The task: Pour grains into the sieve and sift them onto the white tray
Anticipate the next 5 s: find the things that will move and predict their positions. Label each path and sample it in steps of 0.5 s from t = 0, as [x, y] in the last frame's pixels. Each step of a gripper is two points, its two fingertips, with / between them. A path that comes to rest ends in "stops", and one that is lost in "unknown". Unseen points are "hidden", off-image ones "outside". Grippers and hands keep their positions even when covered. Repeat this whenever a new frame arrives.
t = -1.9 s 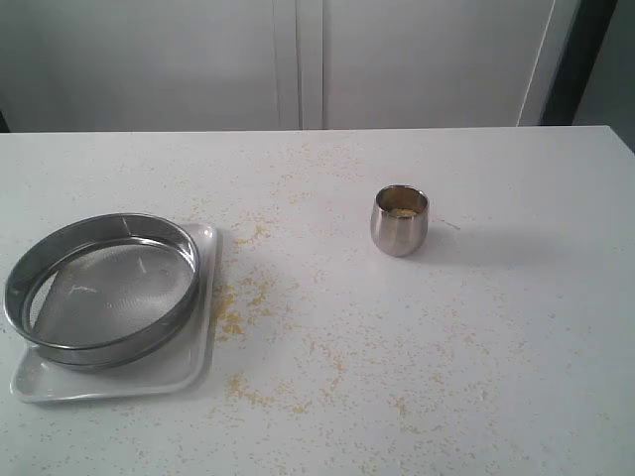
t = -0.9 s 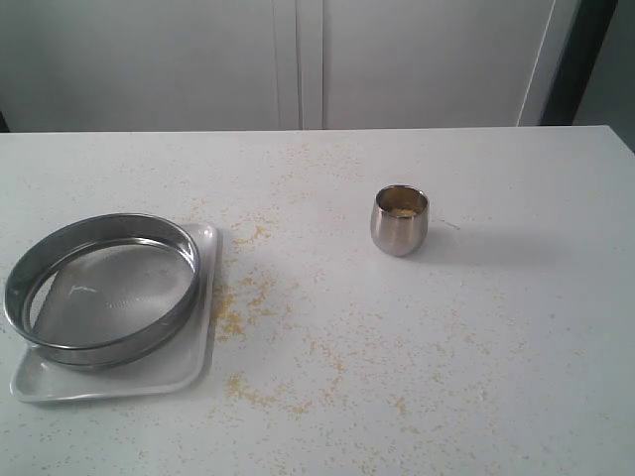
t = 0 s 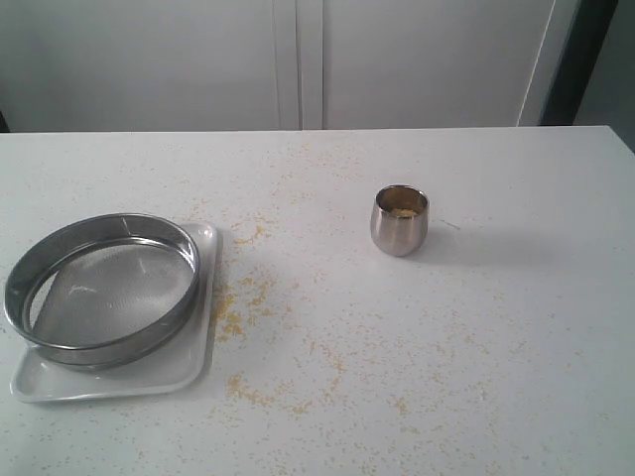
robot's right gripper: outside outside outside [578, 192]/[578, 192] [466, 254]/[467, 254] [424, 269]/[447, 257] [397, 254]/[459, 227] [391, 248]/[452, 225] [370, 241]/[427, 217] [360, 223]/[414, 200] [359, 221]/[412, 200]

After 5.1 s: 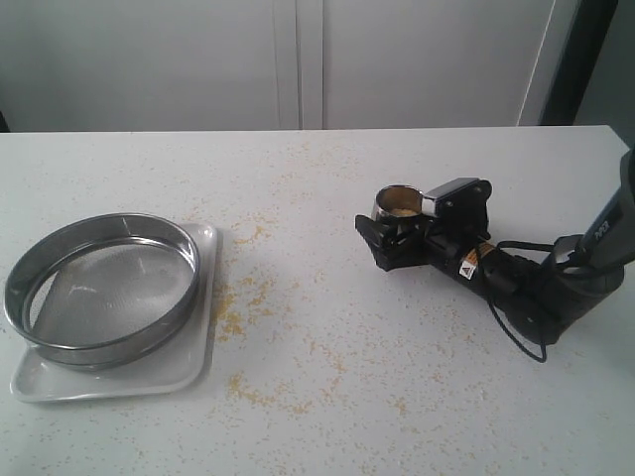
small steel cup: [400, 220] [397, 220] [395, 221] [404, 160] [403, 84] [353, 93] [297, 115] [244, 131] [213, 160] [191, 179] [174, 201]
robot's right gripper: [361, 221]/[411, 200] [359, 229]/[398, 207] [359, 224]/[398, 202] [362, 166]/[406, 143] [363, 84]/[418, 57] [298, 122]/[356, 87] [242, 114]/[304, 74] [202, 154]/[262, 110] [170, 193]/[227, 148] [149, 199]/[201, 149] [148, 222]/[188, 165]

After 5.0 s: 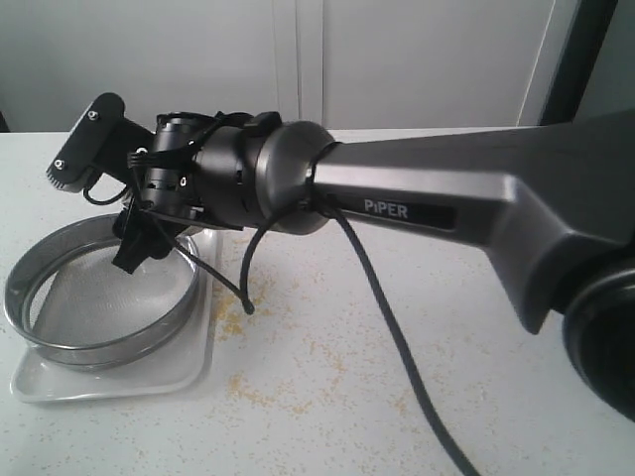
small steel cup: [174, 201] [171, 208] hidden hidden [152, 208] [158, 202] [164, 196] [172, 194] [180, 191] [185, 199] [181, 213]
robot's right gripper: [148, 222]/[188, 165] [160, 243]/[186, 181] [164, 246]/[176, 180] [148, 231]/[145, 164] [147, 242]/[131, 177] [149, 242]/[130, 179] [168, 224]/[155, 160] [178, 212]/[162, 150] [187, 212]/[171, 150] [195, 223]/[175, 162] [193, 240]/[170, 179]

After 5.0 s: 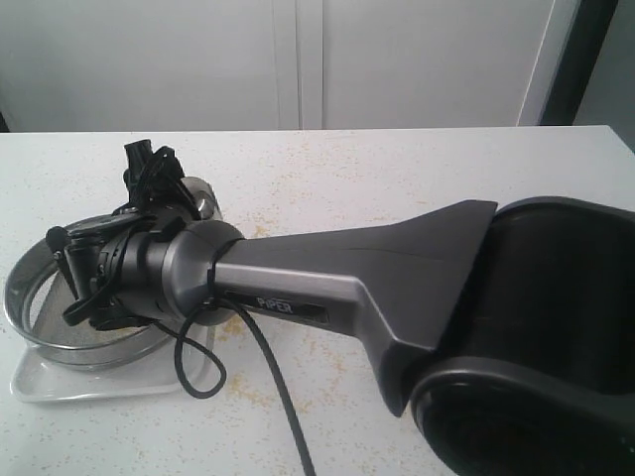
small steel cup: [181, 213] [158, 217] [132, 214] [124, 211] [143, 213] [140, 188] [123, 192] [134, 188] [143, 181] [146, 184] [154, 174]
robot's right gripper: [193, 240]/[170, 179] [170, 247]/[143, 183] [137, 252]/[106, 187] [133, 240]/[94, 181] [160, 230]/[114, 179] [158, 203]/[104, 156] [140, 209]/[83, 164] [164, 193]/[111, 145] [161, 198]/[109, 149] [162, 202]/[113, 152] [178, 190]/[126, 141]

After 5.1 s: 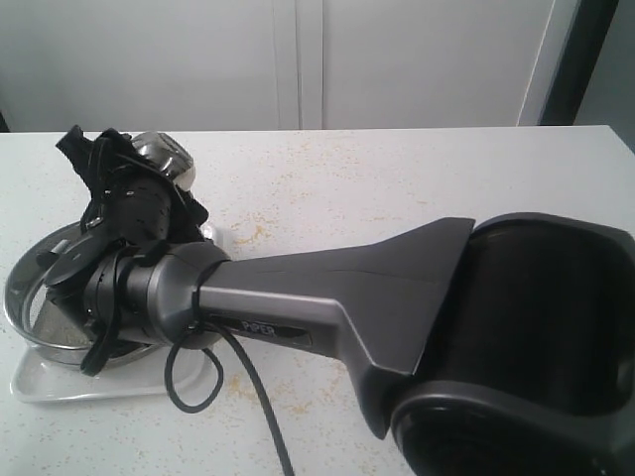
small steel cup: [156, 172] [165, 179] [180, 187] [217, 196] [244, 207] [258, 200] [275, 179] [298, 160] [332, 163] [351, 168] [319, 148]
robot's right gripper: [178, 188]/[123, 140] [187, 198]/[139, 146] [193, 218]/[169, 150] [202, 233]/[222, 165] [215, 247]/[249, 192] [214, 229]/[256, 192] [230, 207]/[275, 178] [258, 169]/[309, 137] [295, 177]/[348, 146] [314, 182]/[369, 155] [251, 152]/[306, 123]

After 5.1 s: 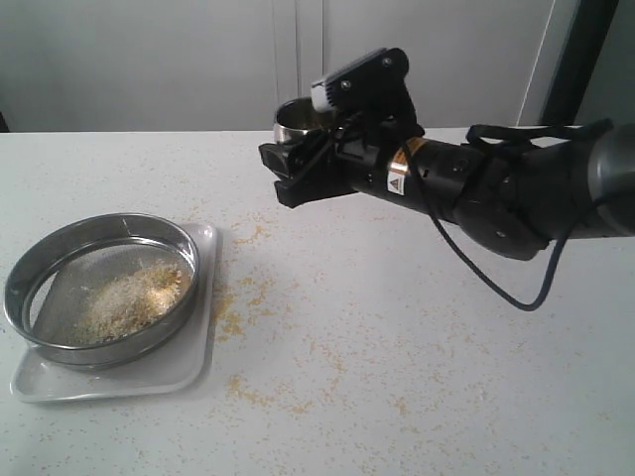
small steel cup: [313, 144] [383, 153] [389, 170] [392, 179] [408, 199] [429, 213] [440, 214] [447, 214] stops
robot's right gripper: [270, 154]/[324, 128] [338, 158]/[389, 141] [347, 175]/[398, 155] [345, 172]/[395, 141] [386, 201]/[439, 192] [395, 212]/[446, 208] [399, 210]/[451, 207] [414, 207]/[467, 206] [421, 205]/[475, 206] [416, 214]/[479, 216] [415, 214]/[478, 216]

